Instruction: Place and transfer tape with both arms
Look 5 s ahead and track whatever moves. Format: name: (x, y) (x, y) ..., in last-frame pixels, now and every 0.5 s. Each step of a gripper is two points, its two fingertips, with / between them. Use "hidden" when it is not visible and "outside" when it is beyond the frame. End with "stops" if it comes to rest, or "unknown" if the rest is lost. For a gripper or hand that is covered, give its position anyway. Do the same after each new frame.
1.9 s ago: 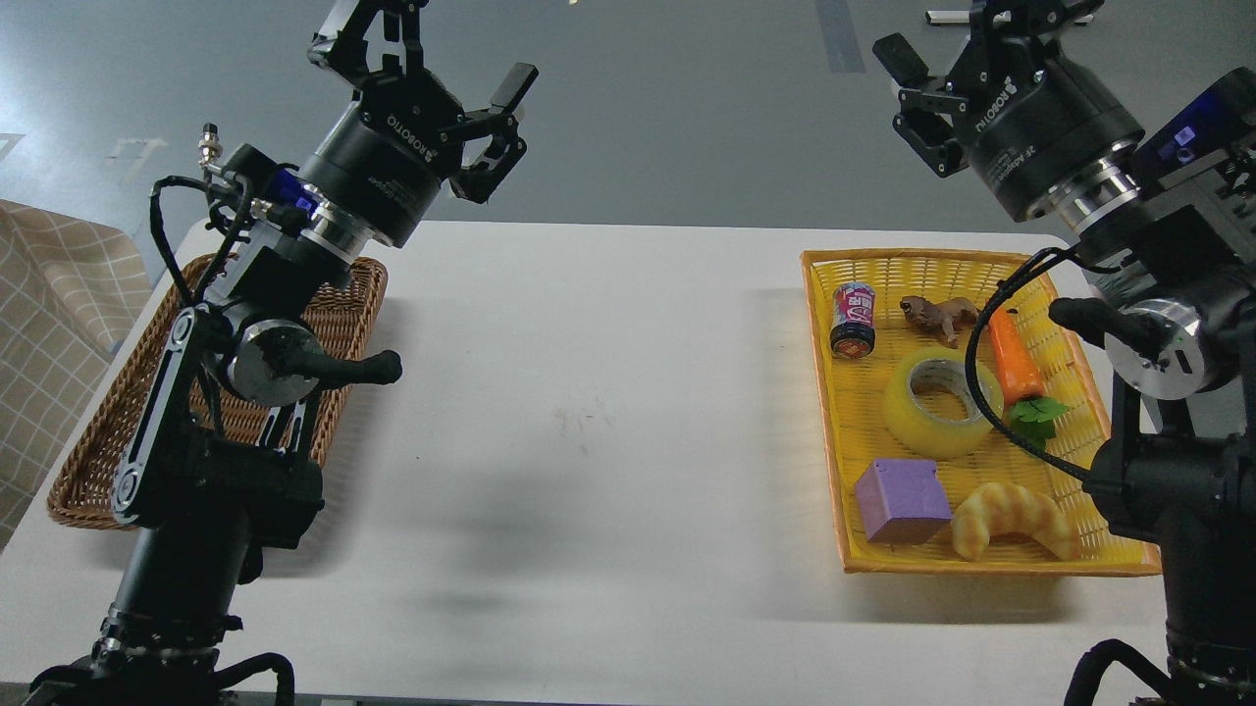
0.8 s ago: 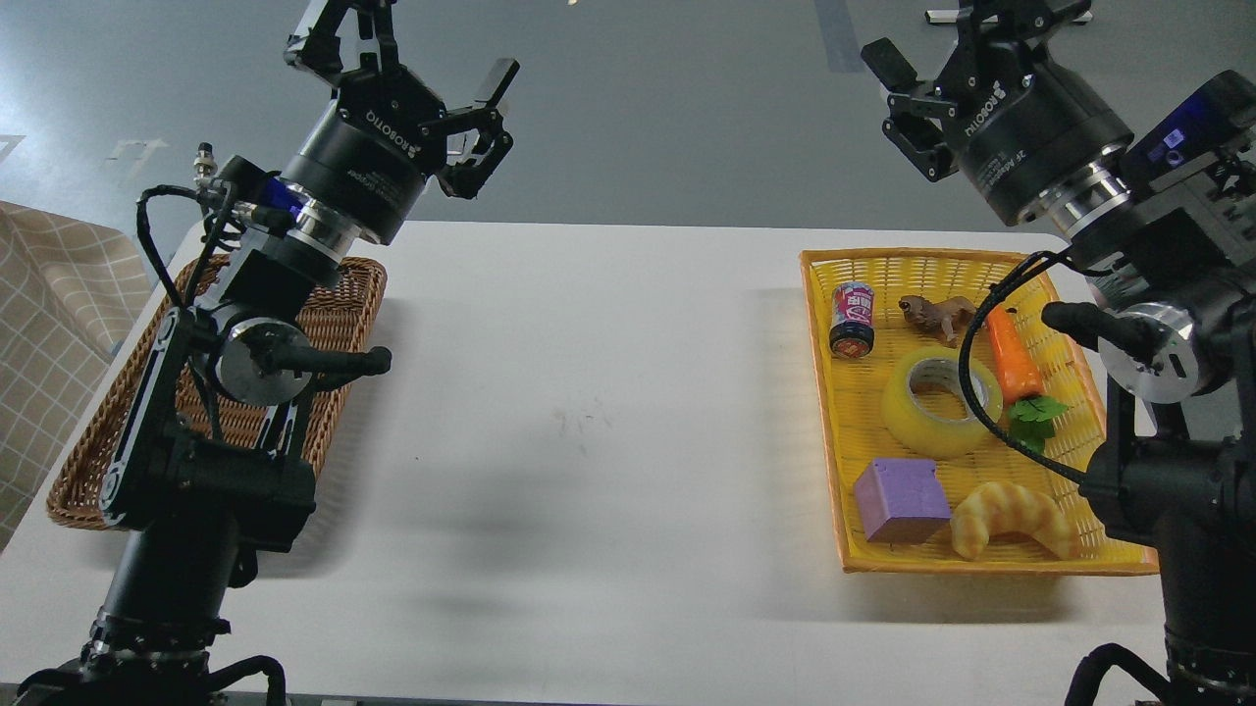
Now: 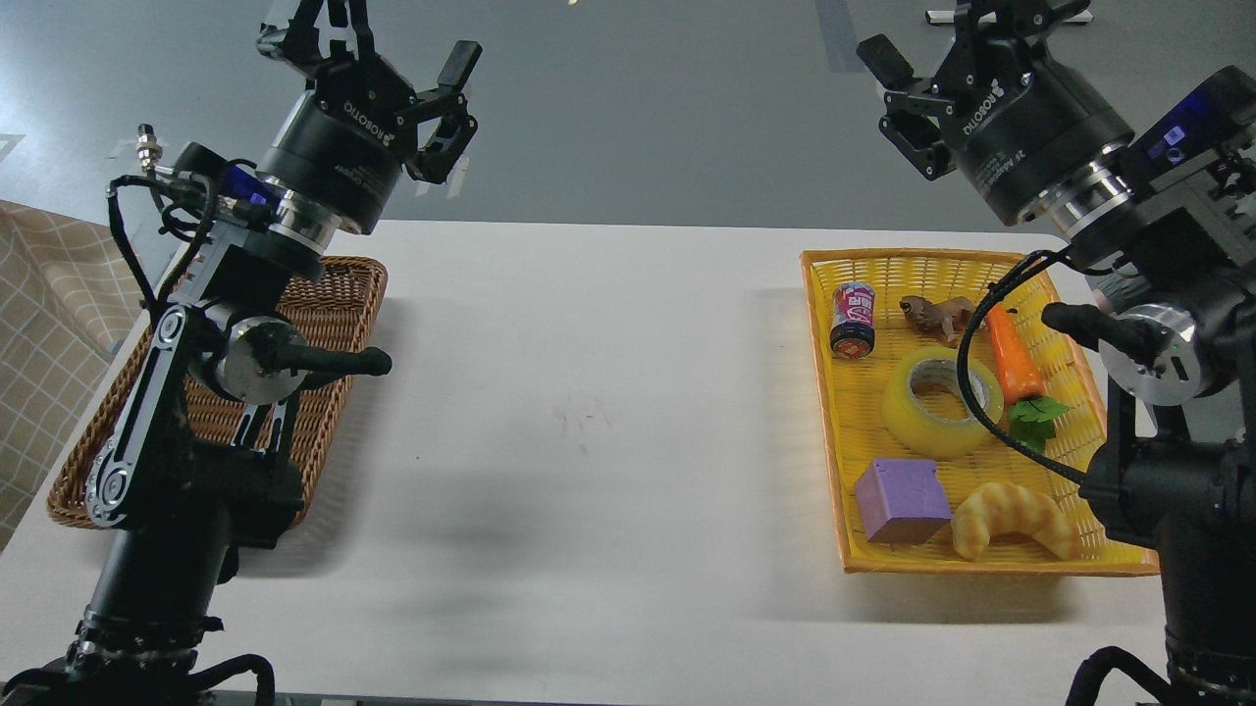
robot's right gripper: outside/(871, 32) outside/(892, 13) outside/(910, 16) outside outside/(916, 30) (952, 79)/(1017, 117) (954, 232)/(1035, 230) (956, 298)/(1040, 289) (954, 355)/(1032, 358) (947, 384)/(1018, 388) (957, 380)/(1026, 384)

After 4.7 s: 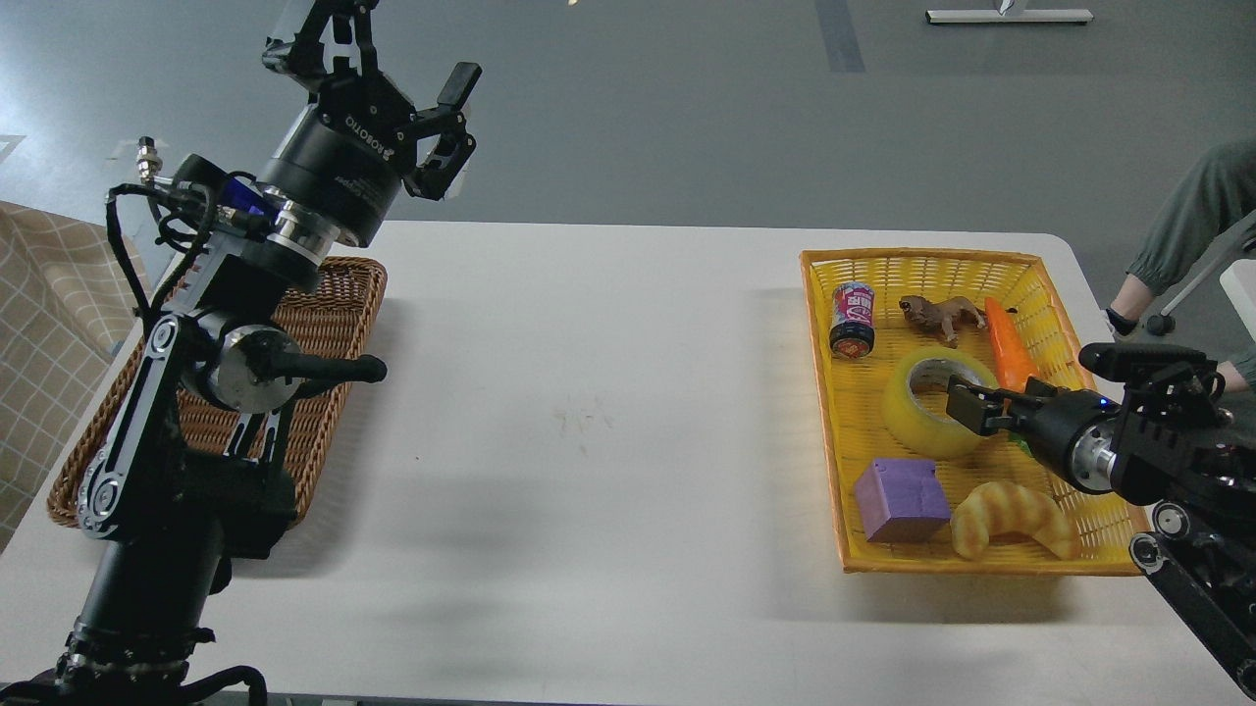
yellow tape roll: (942, 402) (942, 402) (942, 402) (942, 402) (942, 402) (945, 401) (953, 389) (906, 330) (781, 251) (630, 305) (632, 368)
robot's right gripper: (951, 384)/(1021, 387) (956, 384)/(1028, 390) (952, 377)/(1022, 382) (955, 384)/(1002, 386) (951, 380)/(984, 381) (962, 386)/(979, 386) (989, 381)/(995, 381) (967, 299)/(973, 299) (808, 219)/(814, 218) (654, 280)/(659, 279) (658, 343)/(663, 342)

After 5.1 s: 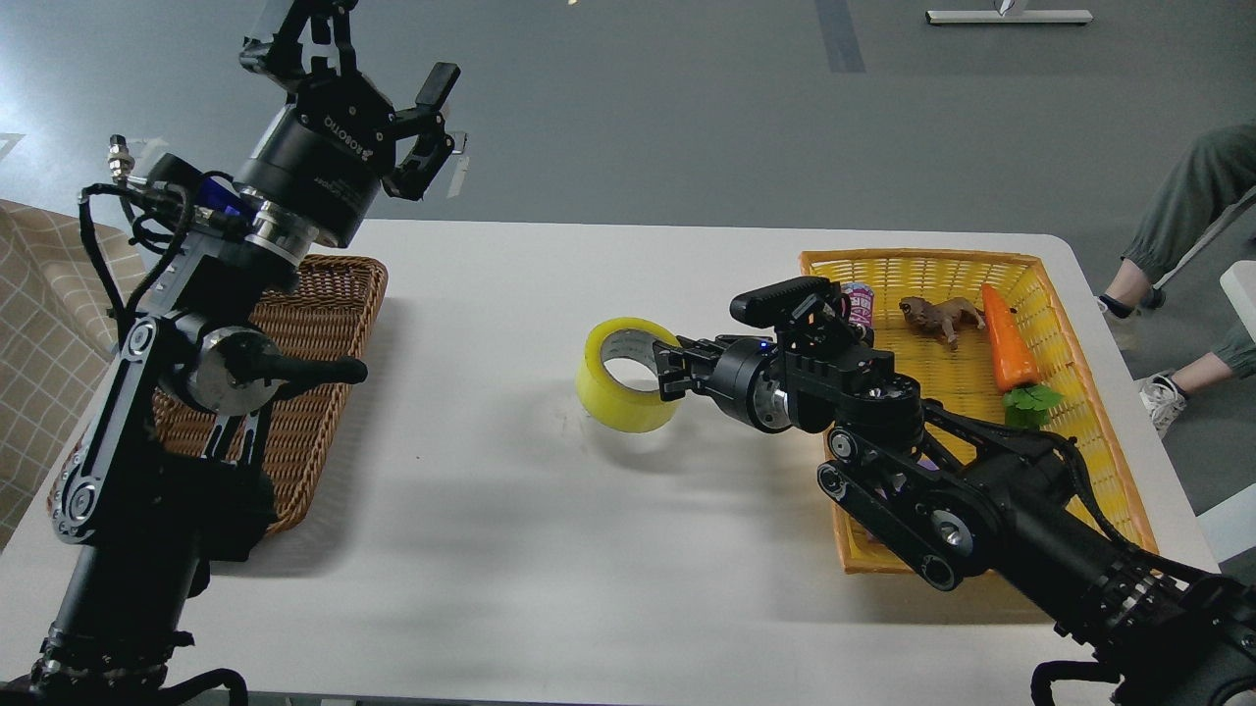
yellow tape roll: (634, 375) (642, 375) (655, 382) (667, 401) (656, 421) (641, 424) stops
robot's left gripper: outside/(444, 60) outside/(439, 70) outside/(441, 72) outside/(443, 73) outside/(438, 72) outside/(438, 68) outside/(437, 71) outside/(407, 34) outside/(441, 80) outside/(460, 65) (499, 18)/(496, 80)
robot's right gripper: (659, 349)/(664, 348) (659, 377)/(668, 375) (669, 346)/(692, 345) (660, 322)/(708, 325) (701, 142)/(752, 182) outside/(855, 70) outside outside/(1016, 10) outside/(990, 36) outside/(992, 8) outside/(987, 6)

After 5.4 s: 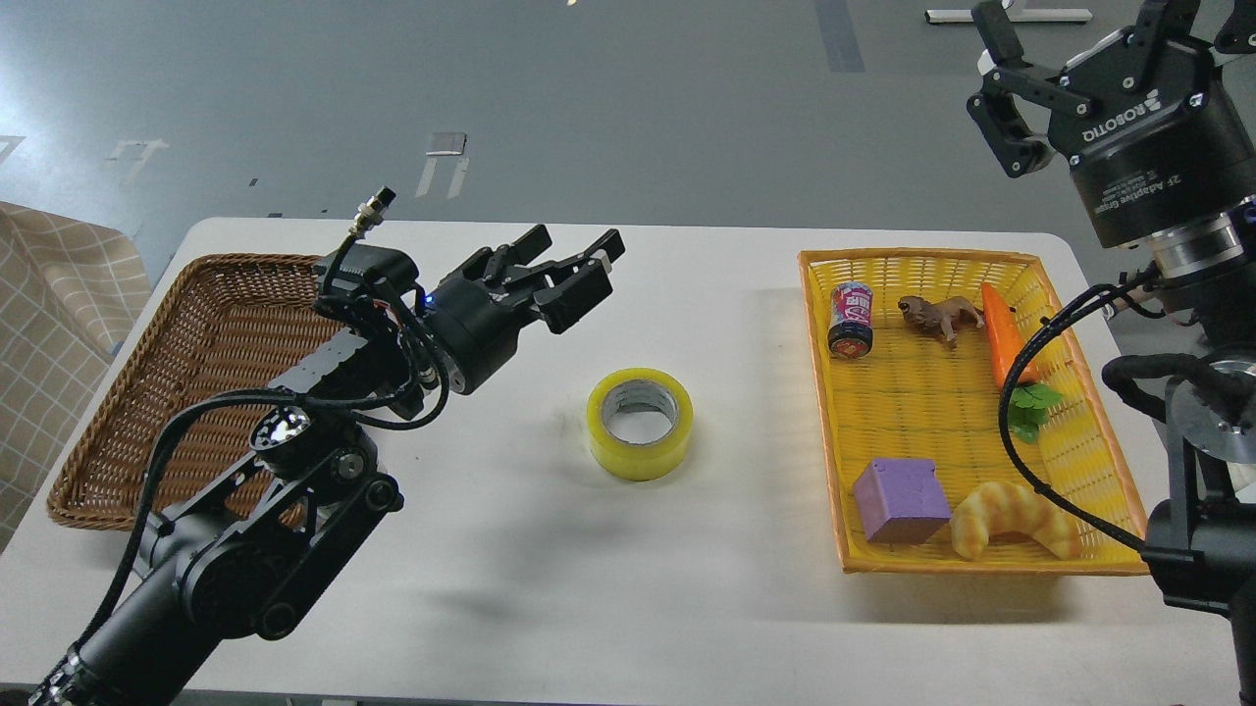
yellow tape roll: (640, 424) (640, 424) (640, 424) (640, 424) (640, 424) (640, 424) (640, 424) (631, 405) (625, 375) (532, 297) (393, 253)
robot's left gripper: (620, 233)/(554, 229) (603, 313)/(533, 308) (601, 358)/(530, 359) (645, 377)/(573, 378) (645, 399)/(574, 393) (637, 401)/(566, 395) (622, 411)/(585, 404) (600, 407)/(592, 405) (602, 373)/(593, 371) (543, 293)/(534, 290) (324, 194)/(314, 189)
robot's right gripper: outside outside outside outside outside outside outside outside outside/(1066, 4) outside/(1063, 10) outside/(1056, 26)

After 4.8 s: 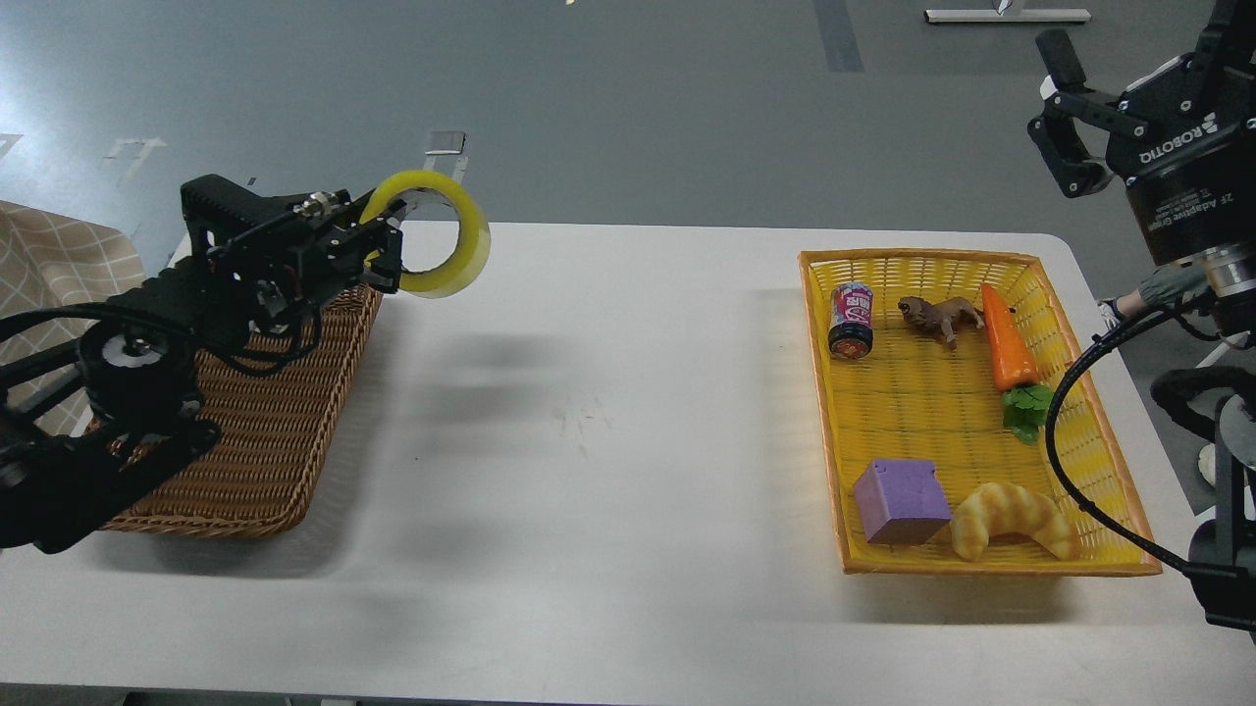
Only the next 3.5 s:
yellow tape roll: (424, 233) (322, 298) (245, 353) (232, 372) stops
robot's left gripper: (388, 205)/(378, 200) (216, 274)/(205, 269) (219, 327)/(206, 320) (209, 349)/(172, 332) (207, 349)/(147, 322) (201, 105)/(137, 121) outside outside
robot's right gripper: outside/(1057, 24) outside/(1052, 36) outside/(1051, 43) outside/(1050, 51) outside/(1046, 66) outside/(1048, 64) outside/(1047, 59) outside/(993, 29)

